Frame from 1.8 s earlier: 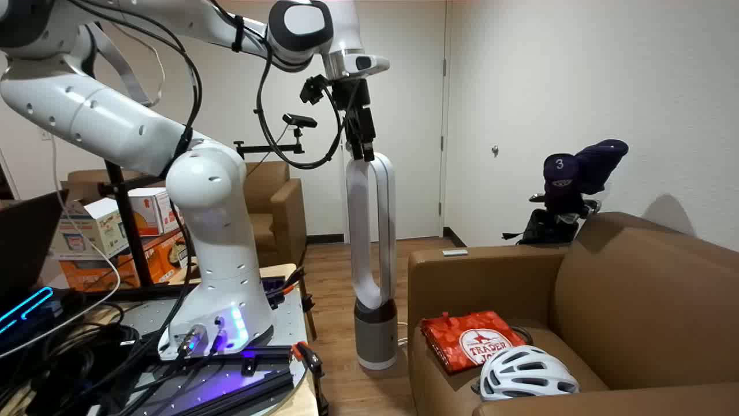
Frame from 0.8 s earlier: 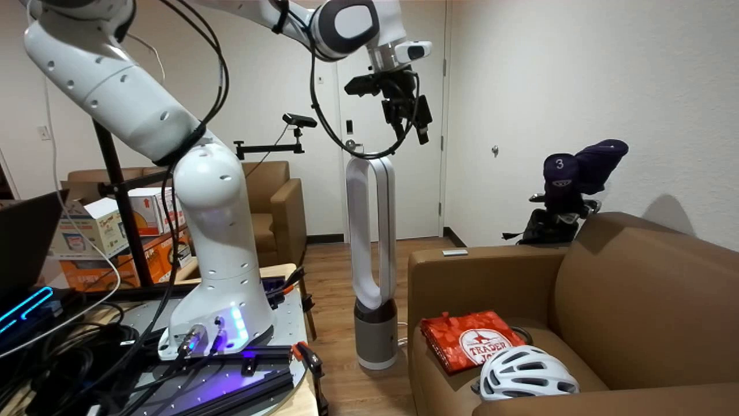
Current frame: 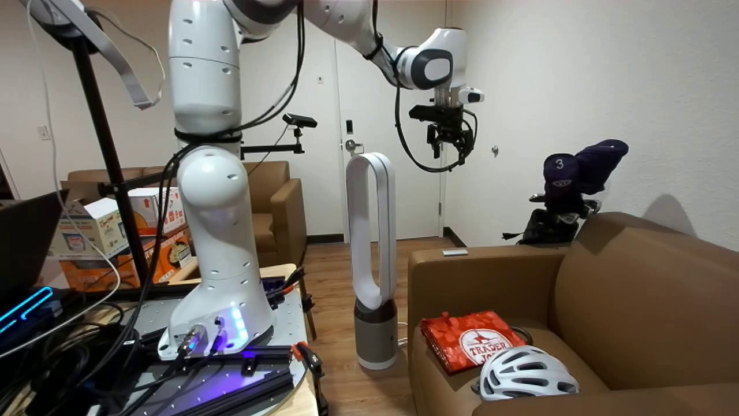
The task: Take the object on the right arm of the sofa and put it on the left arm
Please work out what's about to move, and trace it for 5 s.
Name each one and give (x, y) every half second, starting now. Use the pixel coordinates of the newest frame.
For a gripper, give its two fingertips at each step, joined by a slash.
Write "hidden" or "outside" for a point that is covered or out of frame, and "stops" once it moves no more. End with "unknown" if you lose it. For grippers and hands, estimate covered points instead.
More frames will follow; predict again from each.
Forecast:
gripper: (460, 164)/(437, 158) (469, 183)/(448, 176) (464, 190)/(444, 182) (469, 227)/(454, 215) (466, 243)/(455, 230) (461, 250)/(452, 238) (455, 259)/(448, 247) (453, 262)/(448, 255) (454, 263)/(448, 254) (455, 258)/(445, 248) (454, 256)/(445, 249)

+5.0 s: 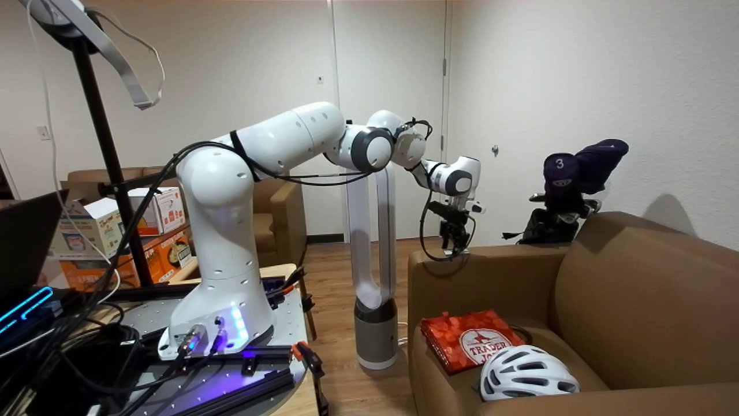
small white remote control: (456, 251) (470, 239) (483, 228) (501, 231) (523, 243) (545, 256) (561, 274) (585, 302) (613, 346) (612, 379) (609, 405)
gripper: (454, 256)/(445, 249) (452, 254)/(446, 250) (472, 235)/(466, 231) (485, 227)/(480, 223) (503, 230)/(497, 226) (538, 259)/(531, 254) (568, 295)/(558, 287) (576, 306)/(566, 297) (603, 354)/(591, 341) (606, 387)/(592, 371) outside/(587, 399)

